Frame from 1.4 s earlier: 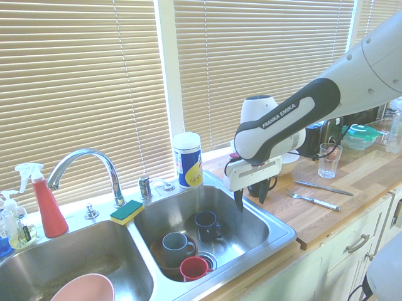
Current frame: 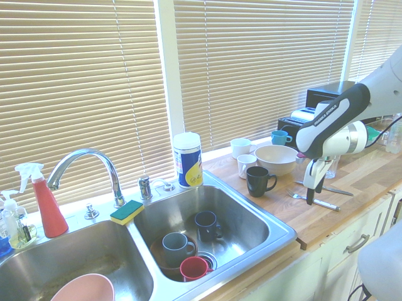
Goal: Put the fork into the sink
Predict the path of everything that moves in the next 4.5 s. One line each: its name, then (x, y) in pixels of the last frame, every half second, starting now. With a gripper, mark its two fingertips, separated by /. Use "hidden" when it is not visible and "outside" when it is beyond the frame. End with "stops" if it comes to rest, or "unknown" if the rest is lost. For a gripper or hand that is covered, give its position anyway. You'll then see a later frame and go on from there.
silver fork: (313, 201) (313, 201) (313, 201) (313, 201) (313, 202) (316, 201) (298, 164) (266, 183) (231, 211) (203, 233)
robot gripper: (310, 204)/(318, 193) (310, 209)/(319, 198) (310, 210)/(319, 198) (312, 208)/(319, 200) (314, 206)/(318, 202) (316, 205)/(320, 201) (299, 168)/(303, 164) (266, 187)/(270, 184) (231, 216)/(234, 212) (202, 238)/(206, 235)

